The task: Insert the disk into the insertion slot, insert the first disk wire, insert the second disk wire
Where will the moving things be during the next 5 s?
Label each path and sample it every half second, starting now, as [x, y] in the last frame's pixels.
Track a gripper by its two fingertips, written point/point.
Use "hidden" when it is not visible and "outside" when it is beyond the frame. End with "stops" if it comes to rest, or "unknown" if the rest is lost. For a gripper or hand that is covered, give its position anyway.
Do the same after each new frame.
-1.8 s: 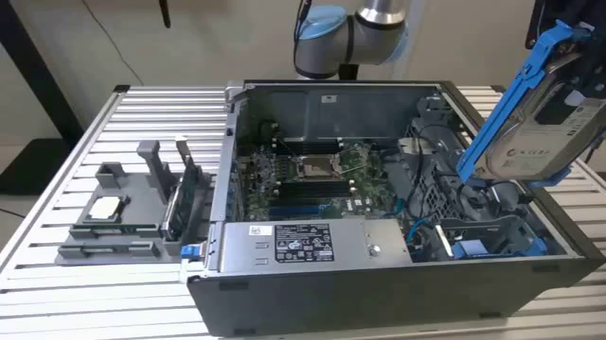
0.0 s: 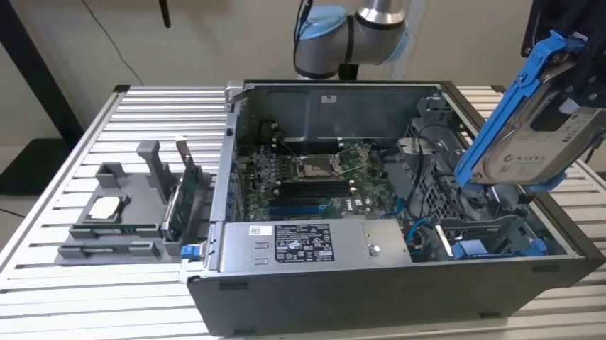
hard disk in blue caddy: [548, 115] [547, 119] [545, 123] [543, 127] [541, 130] [539, 133] [538, 136] [536, 138] [534, 141] stops
gripper: [525, 114]/[541, 128] [523, 117]/[538, 132] [521, 121]/[536, 136] [519, 124]/[534, 139] [517, 127]/[532, 142] [515, 131]/[529, 146] [513, 134]/[527, 149] [512, 136]/[526, 151] [510, 139]/[524, 154] stops

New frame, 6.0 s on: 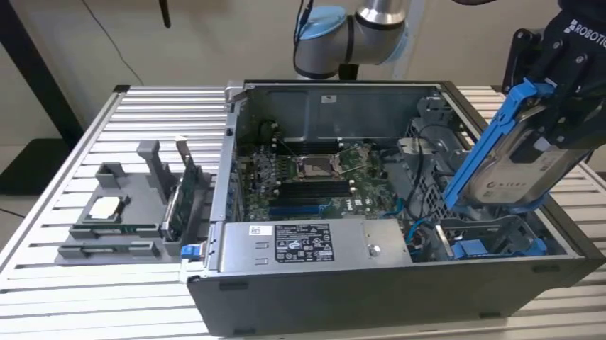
hard disk in blue caddy: [530, 147] [529, 151] [527, 154] [526, 157] [526, 159] [526, 161] [527, 163] stops
gripper: [506, 145]/[520, 160] [505, 148]/[517, 163] [502, 151]/[515, 166] [501, 155]/[514, 170] [506, 154]/[519, 169] [507, 157]/[520, 173] [506, 161]/[519, 177] stops

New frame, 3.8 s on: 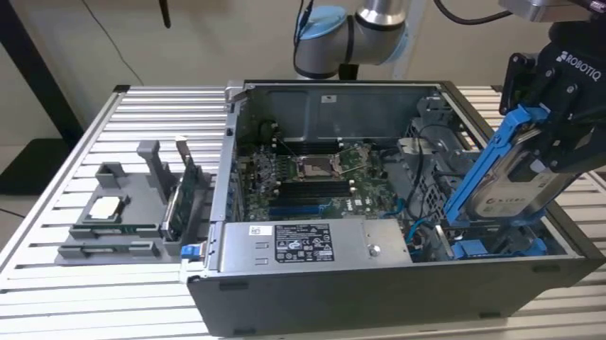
hard disk in blue caddy: [527, 165] [527, 165] [527, 166] [526, 168] [525, 172] [524, 176] [523, 179] [521, 183] [520, 186] [518, 189] [515, 194]
gripper: [505, 163]/[518, 179] [505, 163]/[517, 179] [504, 164]/[517, 179] [503, 166]/[516, 181] [504, 169]/[516, 185] [502, 173]/[514, 189] [501, 176]/[513, 192] [500, 179]/[511, 194] [498, 181]/[510, 197] [496, 184]/[508, 200] [493, 189]/[504, 205]

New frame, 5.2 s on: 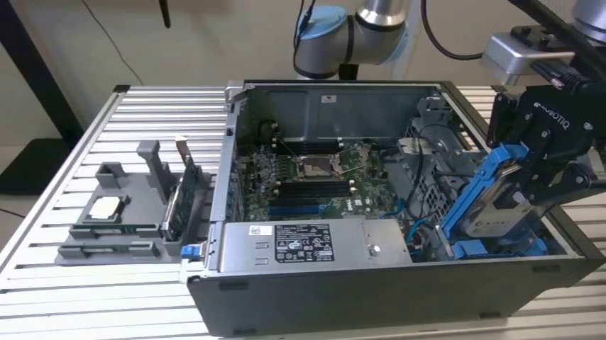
hard disk in blue caddy: [514, 195] [512, 199] [509, 203] [507, 206] [507, 207] [494, 225] [477, 248] stops
gripper: [491, 191]/[502, 207] [487, 197]/[498, 213] [485, 201]/[495, 216] [485, 201]/[495, 217] [485, 201]/[495, 217] [485, 201]/[495, 217] [482, 195]/[500, 222] [481, 194]/[501, 223] [483, 191]/[503, 220] [489, 182]/[510, 212] [487, 179]/[508, 209]

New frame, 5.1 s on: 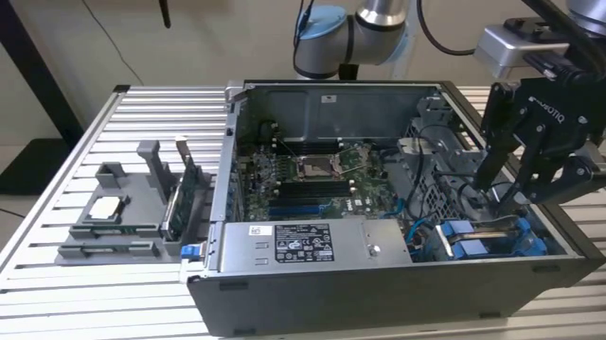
gripper: [485, 179]/[505, 208] [478, 176]/[497, 205] [477, 173]/[497, 201] [475, 169]/[494, 197] [474, 167]/[493, 194] [475, 167]/[494, 194] [476, 171]/[490, 191] [478, 174]/[487, 188] [478, 175]/[486, 187] stops

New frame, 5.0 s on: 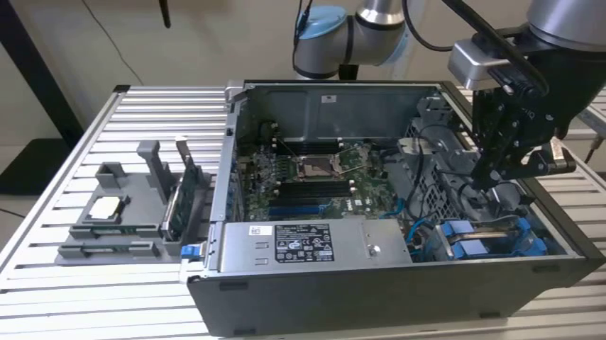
black disk wire: [460, 175] [460, 175] [460, 175] [461, 176] [462, 177] [464, 179] [467, 182] [469, 183] stops
gripper: [480, 178]/[484, 184] [480, 178]/[484, 184] [480, 179]/[484, 185] [480, 181]/[484, 187] [483, 185]/[487, 191] [487, 190]/[491, 196] [493, 197]/[497, 203] [497, 201]/[501, 207] [501, 203]/[506, 210] stops

